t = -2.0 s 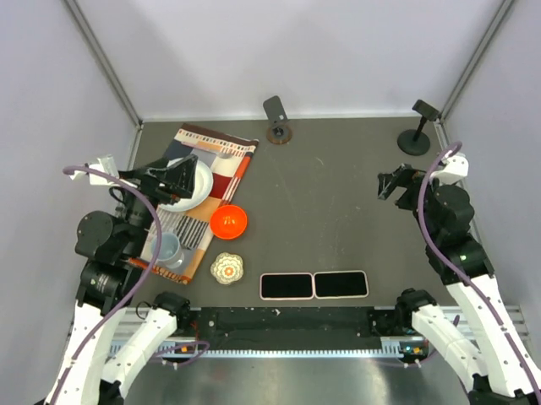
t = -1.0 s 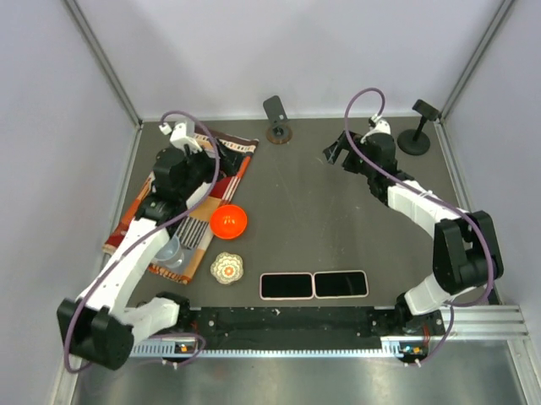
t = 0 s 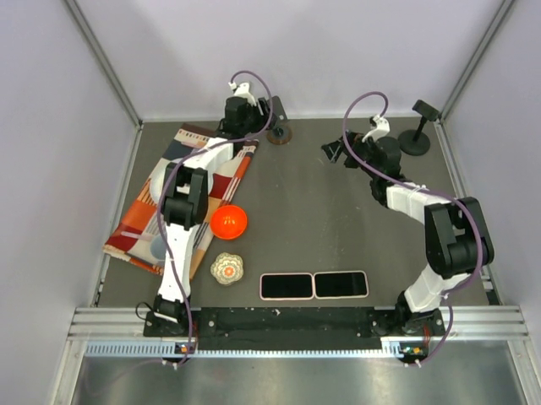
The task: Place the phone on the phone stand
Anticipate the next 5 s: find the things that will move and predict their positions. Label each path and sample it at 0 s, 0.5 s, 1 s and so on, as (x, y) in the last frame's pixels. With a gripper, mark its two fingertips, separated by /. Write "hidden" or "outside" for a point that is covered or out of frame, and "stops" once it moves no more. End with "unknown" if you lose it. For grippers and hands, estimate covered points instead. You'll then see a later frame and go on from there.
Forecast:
grey phone stand with round wooden base: (277, 121) (278, 121) (279, 121) (277, 131) (272, 143) (268, 153) stops
robot's left gripper: (263, 119)/(276, 116) (264, 114)/(273, 112) (274, 113)/(274, 113) (275, 132)/(275, 132) (267, 143)/(267, 143) (261, 147)/(268, 149) (267, 145)/(267, 145) (261, 145)/(271, 147) (233, 144)/(254, 144) (228, 147)/(255, 149) (251, 150)/(262, 153)
robot's right gripper: (322, 146)/(342, 149) (319, 148)/(337, 151) (317, 151)/(335, 155) (316, 152)/(333, 156) (314, 153)/(331, 156) (310, 155)/(327, 157) (310, 155)/(327, 157) (310, 155)/(328, 157) (310, 167)/(334, 172) (336, 209)/(362, 228) (348, 255)/(371, 278)

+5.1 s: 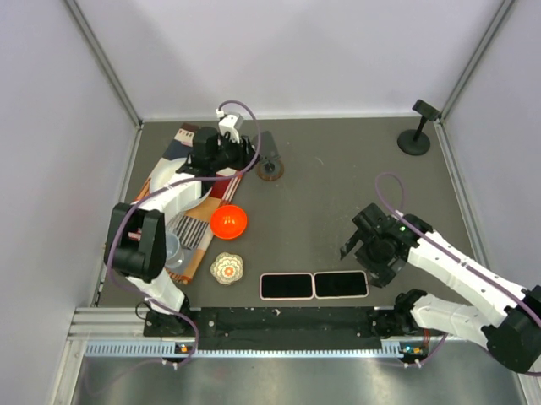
robot's left gripper: (253, 154)/(262, 157) (264, 153)/(264, 153) (259, 157)/(259, 157) (257, 152)/(257, 152) (246, 162)/(255, 164) (242, 154)/(254, 157) stops
robot's right gripper: (344, 258)/(368, 281) (341, 257)/(365, 280) (342, 256)/(366, 278) (342, 256)/(366, 278) (341, 269)/(363, 293) (338, 266)/(355, 293) (333, 265)/(348, 293) (333, 272)/(347, 299) (337, 268)/(351, 296) (341, 265)/(354, 293) (344, 258)/(356, 284)

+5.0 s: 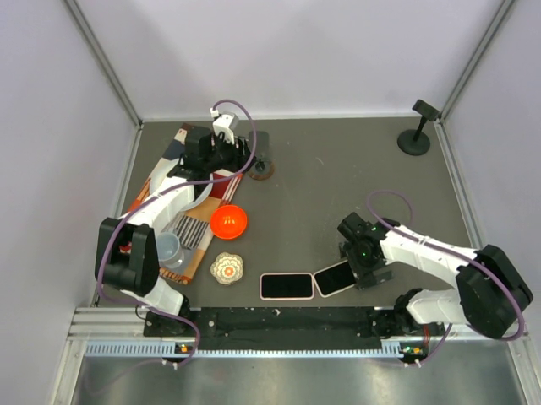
black phone in cream case: (340, 277) (340, 277) (339, 275) (342, 268) (348, 248) (348, 224) (346, 203) (338, 195) (333, 192) (320, 209) (289, 237)
robot's left gripper: (245, 154)/(257, 158) (245, 155)/(261, 160) (248, 152)/(263, 157) (264, 153)/(277, 160) (288, 161)/(298, 169) (309, 184)/(315, 197) (322, 194)/(326, 212) (325, 196)/(329, 213) (325, 201)/(325, 202) (314, 213)/(314, 214) (274, 244)/(276, 246)
robot's right gripper: (344, 258)/(356, 284) (343, 259)/(356, 284) (345, 261)/(356, 281) (344, 251)/(360, 268) (347, 232)/(365, 243) (348, 219)/(368, 224) (344, 187)/(365, 192) (336, 180)/(356, 185) (331, 180)/(348, 187) (325, 206)/(351, 199) (315, 235)/(331, 213)

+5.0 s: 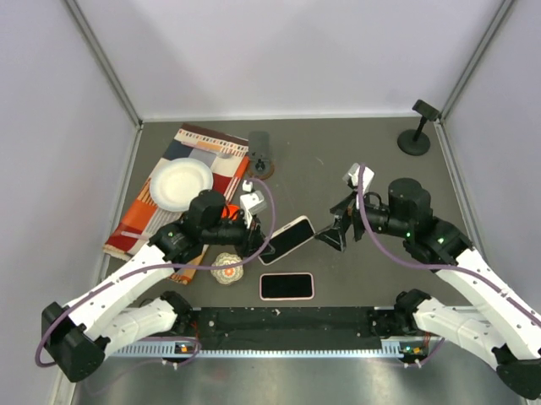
black phone in cream case: (286, 240) (284, 254) (282, 264) (282, 266) (282, 265) (280, 248) (274, 217) (272, 207) (279, 211) (283, 223) (284, 232)
robot's left gripper: (273, 248)/(274, 249) (272, 260)/(273, 262) (270, 267)/(270, 269) (266, 268)/(266, 270) (262, 263)/(263, 265) (236, 204)/(250, 217) (199, 196)/(220, 201) (212, 194)/(232, 194) (245, 195)/(265, 194) (251, 197)/(265, 215) (264, 216)/(271, 235)
robot's right gripper: (314, 234)/(329, 211) (296, 254)/(298, 234) (290, 259)/(289, 254) (283, 263)/(282, 259) (276, 263)/(276, 261) (279, 247)/(280, 246) (275, 213)/(276, 212) (276, 204)/(277, 203) (281, 211)/(282, 210) (286, 222)/(287, 220) (290, 239)/(289, 237)

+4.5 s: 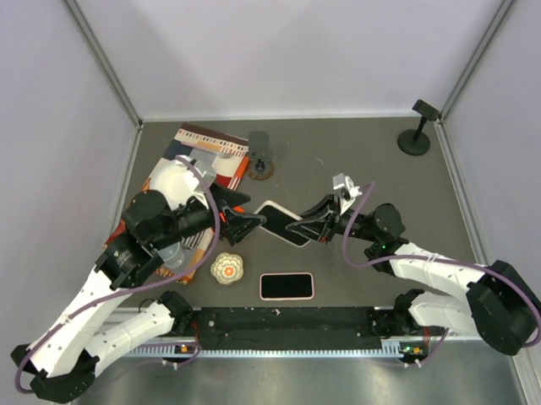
black phone in cream case: (283, 224) (284, 232) (286, 240) (284, 237) (274, 232) (259, 220) (261, 198) (254, 151) (246, 142) (248, 144) (253, 143)
robot's left gripper: (251, 197)/(266, 215) (264, 216)/(271, 235) (272, 234)/(273, 240) (272, 234)/(273, 236) (262, 227)/(263, 229) (251, 221)/(252, 223) (258, 198)/(259, 200) (256, 153)/(257, 155) (243, 142)/(243, 143) (244, 144)/(244, 146) (248, 144)/(248, 146)
robot's right gripper: (286, 223)/(287, 221) (290, 239)/(289, 237) (291, 240)/(290, 238) (289, 239)/(289, 237) (286, 237)/(285, 216) (287, 220)/(296, 203) (296, 204)/(312, 192) (300, 206)/(318, 198) (293, 221)/(306, 211) (288, 223)/(299, 214) (287, 222)/(298, 214)

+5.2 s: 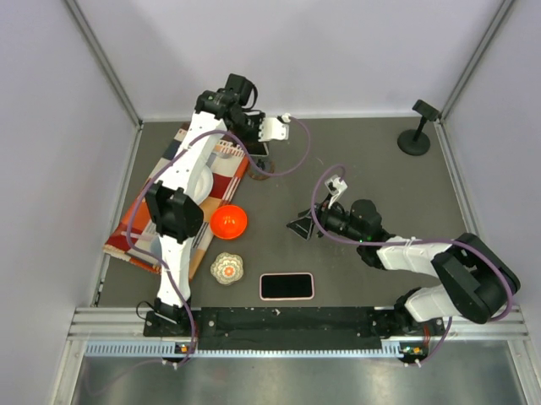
robot's left gripper: (251, 141)/(251, 143) (253, 142)/(252, 143) (253, 144)/(253, 146) (253, 145)/(253, 147) (253, 146)/(253, 148) (253, 146)/(253, 148) (253, 145)/(253, 147) (252, 127)/(252, 145) (253, 114)/(254, 141) (256, 126)/(256, 146) (256, 125)/(256, 147)

